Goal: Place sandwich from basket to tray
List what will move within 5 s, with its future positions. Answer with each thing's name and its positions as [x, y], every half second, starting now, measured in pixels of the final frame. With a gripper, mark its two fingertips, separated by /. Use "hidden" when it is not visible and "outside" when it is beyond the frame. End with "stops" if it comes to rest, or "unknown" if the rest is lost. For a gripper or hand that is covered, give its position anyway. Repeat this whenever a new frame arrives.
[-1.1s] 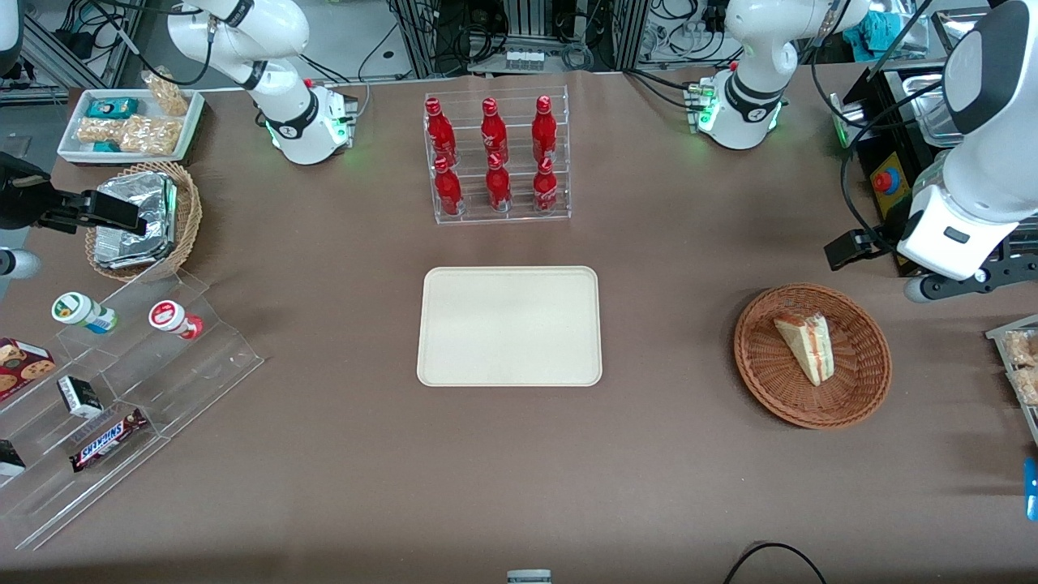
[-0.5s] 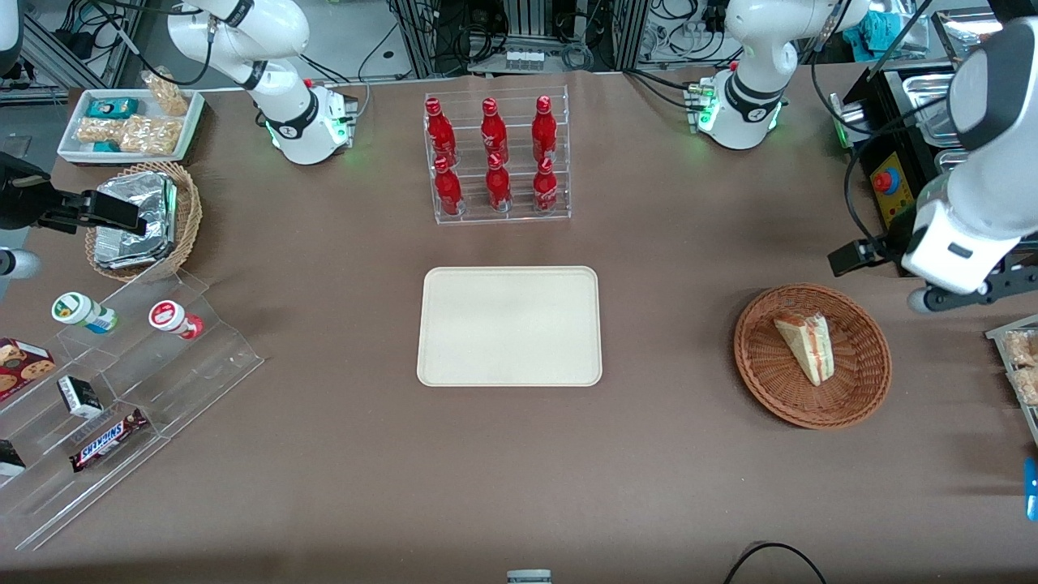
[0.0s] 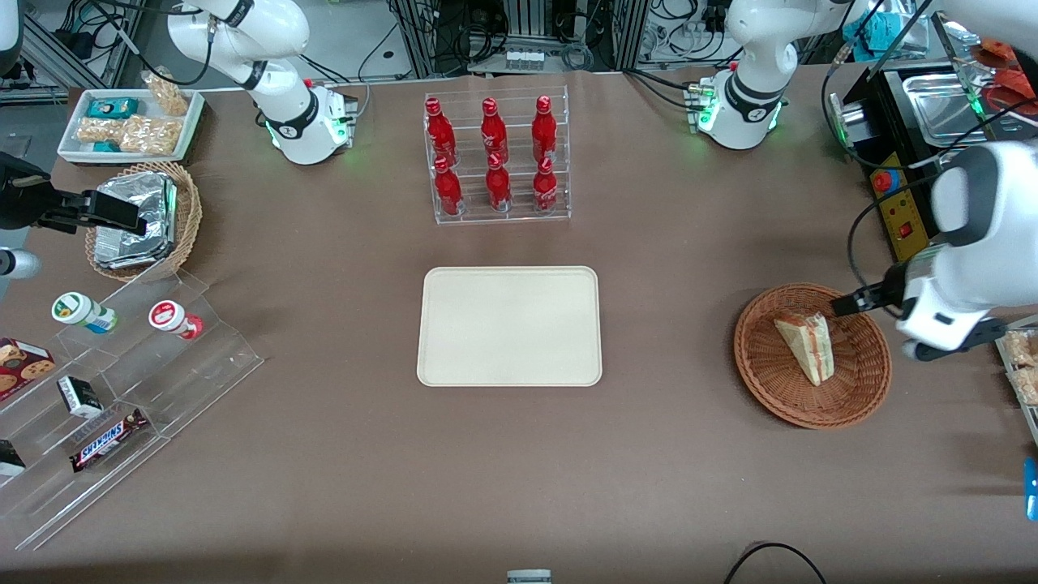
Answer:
triangular sandwich: [808, 346] [808, 346] [808, 346] [808, 346] [803, 341] [771, 328] [661, 324] [551, 319] [520, 319] hidden [519, 318]
gripper: [837, 305]/[887, 287] [807, 331]/[850, 316] [799, 345]/[840, 330] [779, 350]/[815, 337] [800, 340]/[814, 334] [764, 320]/[774, 319] [638, 295]/[647, 296] [531, 292]/[539, 292] [513, 311]/[526, 310] [508, 339]/[552, 334] [603, 333]/[657, 325]

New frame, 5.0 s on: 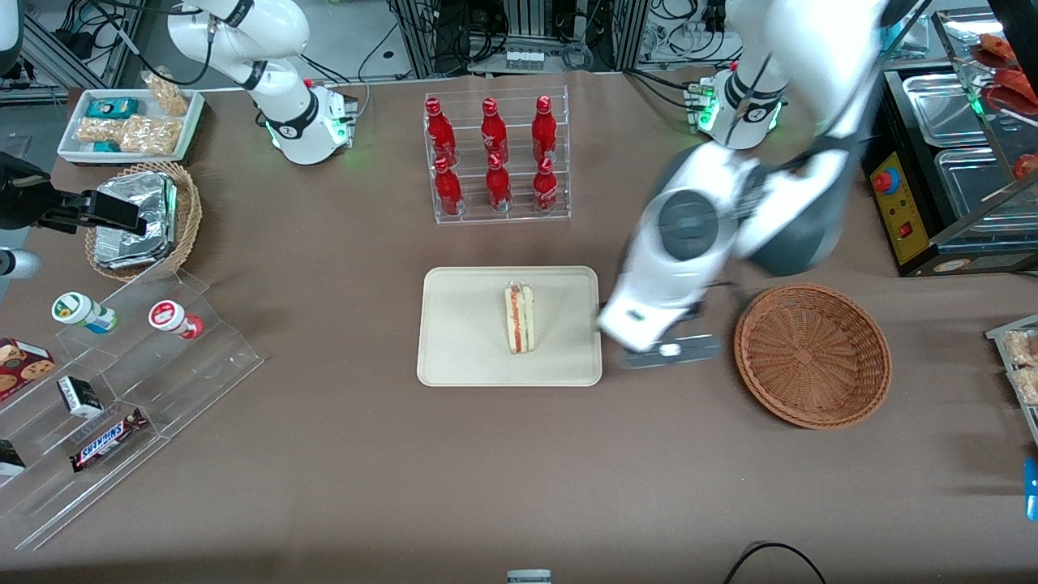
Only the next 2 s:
gripper: [613, 330]/[667, 323] [813, 257]/[877, 253] [839, 213]/[907, 207] [842, 191]/[911, 182] [845, 210]/[910, 199]

